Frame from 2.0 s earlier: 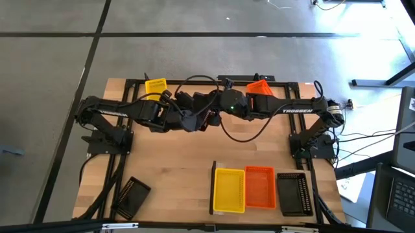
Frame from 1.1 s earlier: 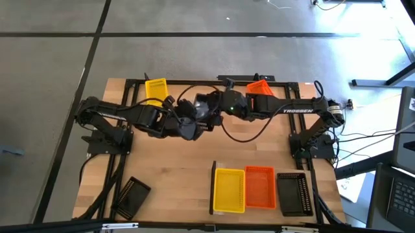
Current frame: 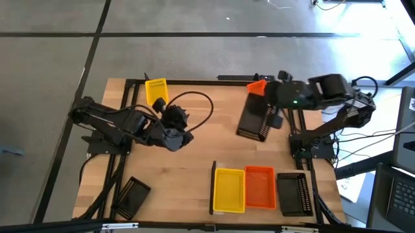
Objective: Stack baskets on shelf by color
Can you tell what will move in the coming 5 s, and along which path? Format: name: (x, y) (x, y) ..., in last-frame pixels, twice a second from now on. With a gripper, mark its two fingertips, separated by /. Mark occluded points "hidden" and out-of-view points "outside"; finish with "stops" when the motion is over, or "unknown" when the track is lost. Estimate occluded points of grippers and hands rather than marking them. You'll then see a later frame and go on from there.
black plastic basket: (255, 117) (290, 144) (312, 163) (307, 177) (303, 189) (300, 190) (299, 190) (300, 191) (299, 194) stops
robot's left gripper: (188, 110)/(190, 114) (189, 116)/(191, 120) (198, 137)/(199, 141) (199, 136)/(200, 140) stops
robot's right gripper: (260, 99)/(260, 99) (281, 127)/(281, 127) (298, 146)/(298, 146) (299, 164)/(299, 164) (295, 175)/(295, 175) (293, 174)/(293, 174) (293, 174)/(293, 173) (294, 175)/(294, 174) (292, 179)/(292, 176) stops

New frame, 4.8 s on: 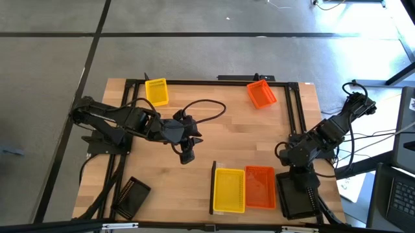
robot's left gripper: (202, 136)/(203, 140) (202, 136)/(203, 140) (202, 136)/(203, 140) (202, 136)/(203, 140) (202, 136)/(203, 140) (202, 136)/(203, 140) (193, 136)/(195, 140) (167, 122)/(170, 124) (160, 105)/(163, 106) (161, 87)/(164, 88) (169, 83)/(172, 84)
robot's right gripper: (291, 178)/(290, 176) (291, 179)/(290, 175) (291, 178)/(289, 175) (289, 176)/(289, 175) (291, 179)/(290, 174) (295, 174)/(293, 170) (290, 170)/(288, 165) (274, 142)/(274, 137) (258, 120)/(259, 115) (252, 96)/(255, 93) (250, 85)/(253, 83)

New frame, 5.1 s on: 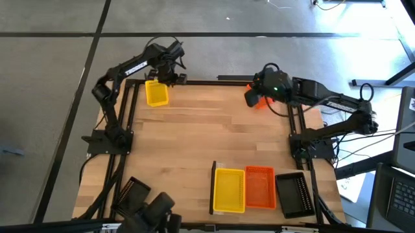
yellow plastic basket: (156, 92) (156, 92) (156, 92) (156, 92) (156, 92) (156, 92) (157, 92) (171, 97) (193, 115) (202, 127) (203, 128)
robot's left gripper: (170, 86)/(173, 86) (168, 86)/(171, 86) (165, 90)/(168, 90) (168, 87)/(171, 87) (166, 86)/(169, 86) (166, 91)/(169, 91) (166, 91)/(169, 92) (177, 102)/(177, 102) (187, 126)/(187, 126) (194, 137)/(194, 137) (195, 134)/(193, 136)

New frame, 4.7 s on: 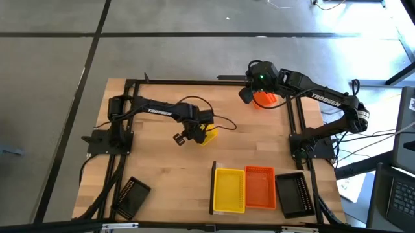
yellow plastic basket: (203, 129) (203, 128) (203, 128) (203, 127) (203, 127) (203, 127) (203, 127) (204, 127) (205, 127) (206, 127) (210, 124)
robot's left gripper: (195, 136)/(193, 138) (195, 131)/(193, 133) (192, 125)/(191, 127) (187, 102)/(186, 104) (184, 98)/(184, 101) stops
robot's right gripper: (244, 82)/(247, 79) (244, 82)/(247, 79) (237, 96)/(239, 93) (230, 115)/(230, 112) (215, 118)/(217, 115) (215, 120)/(217, 118) (213, 123)/(215, 121) (212, 125)/(214, 123) (212, 123)/(213, 122) (212, 124)/(212, 123) (214, 117)/(214, 117)

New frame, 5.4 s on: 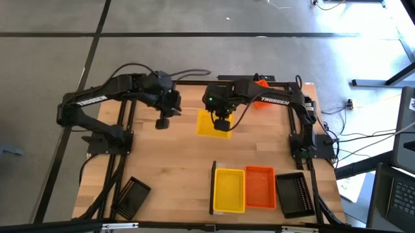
yellow plastic basket: (214, 124) (224, 122) (236, 143) (246, 162) (247, 179) (242, 181) (236, 182) (233, 183) (231, 184) (230, 186) (229, 187)
robot's left gripper: (181, 111)/(181, 114) (171, 118)/(171, 121) (176, 115)/(175, 119) (181, 114)/(180, 118) (186, 116)/(186, 120) (189, 126)/(188, 129) (187, 133)/(186, 136) stops
robot's right gripper: (218, 114)/(218, 114) (224, 109)/(224, 109) (228, 130)/(228, 130) (240, 153)/(240, 153) (236, 170)/(236, 170) (229, 173)/(229, 173) (222, 173)/(222, 173) stops

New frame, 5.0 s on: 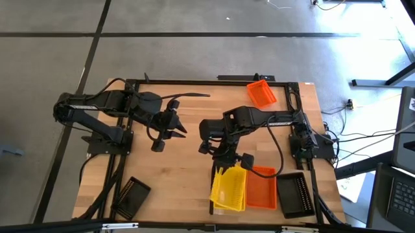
robot's left gripper: (187, 133)/(186, 136) (187, 133)/(186, 136) (188, 133)/(187, 137) (204, 139)/(204, 141) (211, 143)/(211, 143) (211, 161)/(211, 161) (218, 163)/(218, 163) (219, 167)/(219, 167) (223, 166)/(223, 166) stops
robot's right gripper: (222, 174)/(219, 173) (227, 169)/(225, 168) (240, 149)/(240, 149) (255, 132)/(255, 132) (266, 128)/(266, 128) (256, 132)/(256, 132) (251, 127)/(251, 127) stops

